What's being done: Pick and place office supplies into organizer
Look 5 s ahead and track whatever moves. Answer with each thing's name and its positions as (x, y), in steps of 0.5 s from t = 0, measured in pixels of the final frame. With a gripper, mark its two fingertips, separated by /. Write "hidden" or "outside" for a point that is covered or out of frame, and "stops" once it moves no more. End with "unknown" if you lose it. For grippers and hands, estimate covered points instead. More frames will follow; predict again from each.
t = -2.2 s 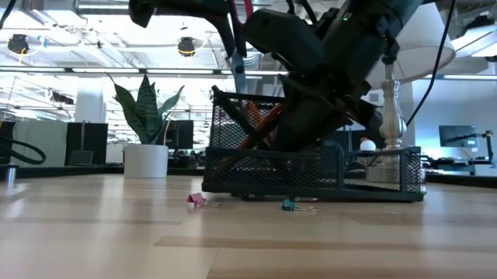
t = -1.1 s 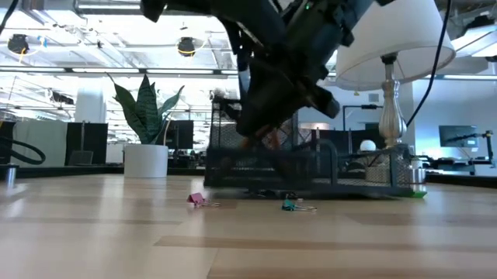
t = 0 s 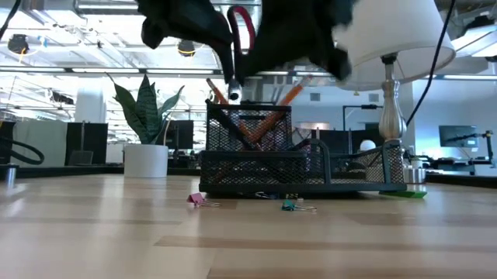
black mesh desk organizer: (292, 157) (293, 157) (294, 157) (294, 157) (294, 157) (288, 159) (282, 162) stops
red and gray scissors: (235, 76) (232, 101) (262, 118) (262, 118) (262, 118) (261, 123) (264, 126) (271, 126) stops
robot's left gripper: (230, 43)/(231, 42) (224, 72)/(228, 68) (227, 71)/(234, 67) (230, 39)/(232, 28) (189, 14)/outside (179, 13)/(175, 0) (175, 21)/(170, 9) (153, 52)/(149, 43) (163, 127)/(166, 129) (195, 151)/(201, 153) (201, 170)/(209, 174)
robot's right gripper: (242, 80)/(242, 80) outside outside outside (317, 145)/(317, 145) (271, 166)/(271, 166) (260, 168)/(260, 168) (256, 71)/(256, 71) outside outside outside

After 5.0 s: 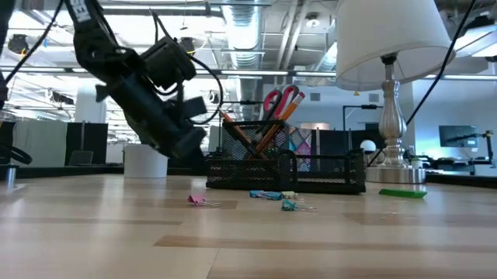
red and gray scissors: (271, 126) (275, 127) (280, 127) (284, 127) stops
robot's left gripper: (201, 170)/(209, 174) (215, 180)/(225, 184) (208, 184)/(219, 189) (214, 189)/(216, 189) (212, 190)/(214, 191) (197, 170)/(199, 170) (230, 124)/(232, 123) (247, 133)/(249, 132) (269, 164)/(271, 164) (264, 166)/(271, 166) (271, 161)/(279, 159)

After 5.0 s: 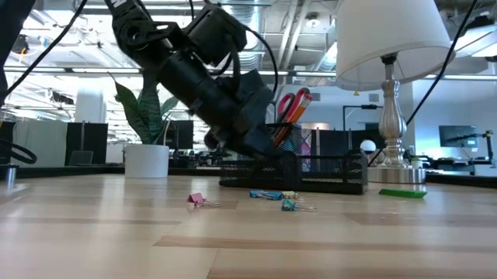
black mesh desk organizer: (289, 164) (290, 164) (290, 164) (292, 164) (296, 164) (298, 164) (298, 164) stops
red and gray scissors: (285, 127) (287, 127) (287, 127) (288, 127) (291, 127) (293, 126) stops
robot's left gripper: (271, 161)/(279, 159) (266, 165)/(274, 165) (271, 163)/(273, 163) (264, 165)/(280, 163) (271, 161)/(286, 158) (260, 163)/(268, 166) (261, 162)/(270, 164) (268, 156)/(278, 158) (269, 153)/(280, 156) (265, 153)/(273, 159) (263, 154)/(275, 158)
robot's right gripper: outside outside outside outside outside outside outside outside outside (317, 36)/(317, 36) (320, 30)/(320, 30)

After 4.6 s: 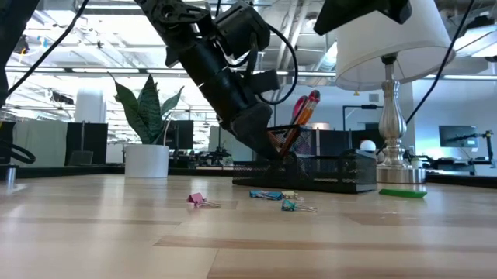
robot's left gripper: (265, 153)/(273, 159) (256, 159)/(267, 163) (259, 157)/(271, 160) (264, 156)/(270, 163) (270, 151)/(270, 163) (272, 145)/(273, 159) (272, 125)/(273, 142) (275, 120)/(278, 137) (278, 123)/(282, 138) (277, 123)/(281, 138) (274, 141)/(284, 146)
robot's right gripper: (316, 34)/(316, 34) (324, 26)/(324, 26) (356, 10)/(356, 10) (357, 9)/(357, 9) (372, 45)/(372, 45) (324, 47)/(324, 47) (299, 71)/(299, 71) (308, 68)/(308, 68) (284, 87)/(284, 87) (284, 90)/(284, 90) (319, 46)/(319, 46)

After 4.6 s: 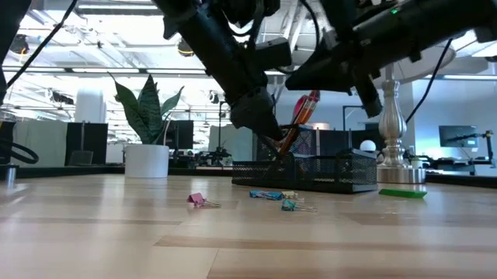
robot's left gripper: (276, 124)/(280, 139) (277, 144)/(286, 147) (280, 160)/(277, 173) (279, 180)/(277, 191) (295, 167)/(294, 177) (277, 148)/(275, 163) (245, 136)/(242, 129) (204, 165)/(185, 178) (196, 194)/(168, 214) (196, 205)/(175, 215) (204, 205)/(197, 209)
robot's right gripper: (286, 86)/(286, 86) (326, 42)/(326, 42) (328, 23)/(328, 23) (329, 17)/(329, 17) (330, 17)/(330, 17) (331, 15)/(331, 15) (333, 13)/(333, 13) (337, 10)/(337, 10) stops

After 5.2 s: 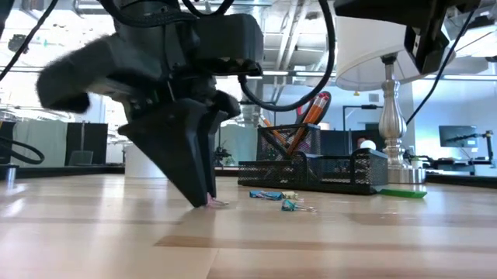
robot's left gripper: (209, 202)/(204, 205) (268, 141)/(267, 144) (267, 155)/(267, 157) (271, 150)/(271, 157) (259, 132)/(252, 135) (256, 141)/(223, 150) (276, 170)/(240, 182) (273, 185)/(239, 199) (251, 175)/(232, 183) (214, 94)/(204, 95) (177, 21)/(179, 14)
robot's right gripper: (337, 9)/(337, 9) outside outside outside outside outside outside outside outside outside (272, 45)/(275, 64)

